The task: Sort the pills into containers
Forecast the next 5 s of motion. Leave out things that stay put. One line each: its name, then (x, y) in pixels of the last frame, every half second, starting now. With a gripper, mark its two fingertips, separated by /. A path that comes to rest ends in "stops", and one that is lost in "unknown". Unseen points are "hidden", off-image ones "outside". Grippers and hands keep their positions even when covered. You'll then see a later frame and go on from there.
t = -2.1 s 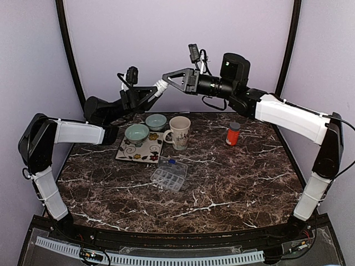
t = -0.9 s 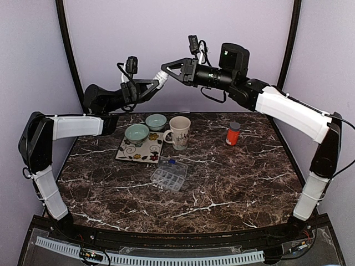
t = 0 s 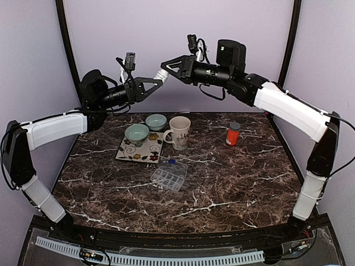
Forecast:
white pill bottle: (161, 78) (161, 83) (160, 86) (160, 86) (159, 90) (157, 95) (156, 95) (156, 98) (157, 115) (160, 117) (163, 114)
robot's left gripper: (162, 82)/(162, 83) (163, 85)/(166, 88) (159, 88)/(164, 91) (159, 88)/(165, 92) (158, 91)/(164, 95) (155, 96)/(161, 100) (154, 96)/(160, 100) (154, 96)/(160, 100) (146, 76)/(155, 81) (144, 84)/(153, 90) (145, 101)/(153, 106)
robot's right gripper: (161, 68)/(164, 70) (162, 72)/(165, 74) (161, 75)/(165, 78) (161, 77)/(165, 79) (160, 81)/(165, 83) (158, 86)/(162, 88) (157, 86)/(162, 88) (157, 86)/(162, 88) (156, 105)/(161, 107) (159, 112)/(164, 114) (165, 100)/(169, 102)

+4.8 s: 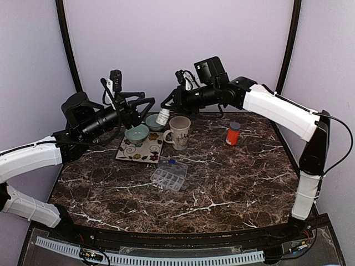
white pill bottle: (164, 116) (163, 110) (162, 104) (161, 98) stops
robot's left gripper: (144, 94)/(154, 100) (147, 103)/(152, 105) (148, 104)/(150, 102) (152, 105)/(153, 102) (155, 101)/(154, 98) (156, 100)/(156, 98) (157, 99)/(157, 96) stops
robot's right gripper: (163, 106)/(168, 108) (165, 95)/(169, 98) (164, 91)/(168, 94) (163, 87)/(167, 90) (162, 86)/(166, 89) (162, 85)/(165, 89) (162, 85)/(165, 88) (161, 86)/(164, 89) stops

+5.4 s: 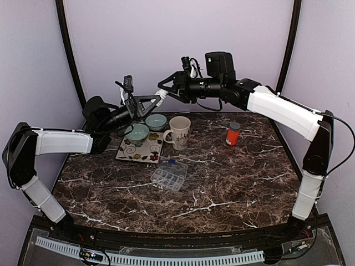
white pill bottle: (160, 98) (161, 99) (160, 100) (159, 100) (158, 101) (158, 103) (158, 106) (158, 108) stops
robot's left gripper: (159, 100)/(159, 98) (160, 101)/(160, 99) (159, 102)/(160, 100) (157, 102)/(157, 101) (156, 104)/(154, 102) (156, 107)/(154, 106) (157, 110)/(154, 108) (158, 112)/(154, 110) stops
robot's right gripper: (159, 86)/(165, 92) (158, 86)/(166, 93) (158, 86)/(167, 93) (162, 87)/(171, 94) (168, 86)/(177, 92) (175, 89)/(183, 94) (174, 95)/(182, 99) (169, 99)/(177, 103) (164, 101)/(172, 105) stops

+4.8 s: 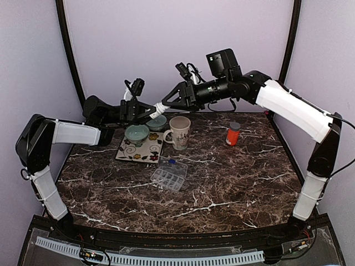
white pill bottle: (159, 110) (159, 110) (159, 109) (160, 106) (161, 107) (163, 105) (165, 106) (167, 107) (166, 107) stops
robot's left gripper: (159, 112)/(155, 110) (159, 113)/(155, 110) (160, 112)/(155, 110) (161, 110)/(156, 108) (162, 110)/(158, 108) (164, 107)/(160, 106) (167, 107)/(167, 108) (167, 107)/(171, 110) (165, 105)/(172, 110) stops

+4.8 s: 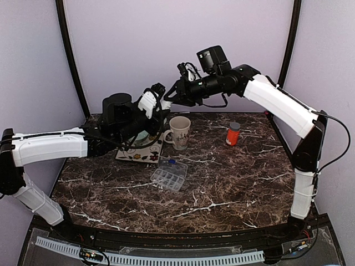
white pill bottle: (165, 108) (166, 112) (167, 112) (165, 107) (161, 104) (160, 105) (160, 108) (162, 114) stops
robot's left gripper: (162, 106)/(170, 111) (167, 108)/(174, 114) (166, 108)/(174, 114) (162, 106)/(169, 111) (158, 104)/(165, 109) (154, 104)/(161, 108) (157, 111)/(161, 114) (163, 119)/(163, 121) (161, 119)/(160, 120) stops
robot's right gripper: (164, 99)/(169, 102) (157, 104)/(165, 107) (158, 104)/(167, 107) (160, 103)/(169, 107) (161, 104)/(171, 109) (164, 103)/(174, 106) (171, 103)/(180, 104) (172, 102)/(180, 102) (171, 103)/(178, 104) (170, 107)/(176, 108) (168, 108)/(174, 109)

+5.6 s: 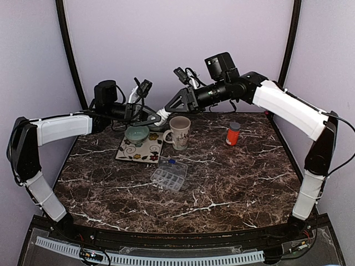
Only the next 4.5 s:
robot's left gripper: (162, 120)/(159, 120) (163, 121)/(160, 121) (163, 120)/(160, 120) (163, 119)/(159, 118) (163, 118)/(159, 118) (163, 118)/(159, 118) (164, 120)/(160, 120) (166, 119)/(164, 120) (167, 116)/(170, 120) (164, 116)/(170, 122)

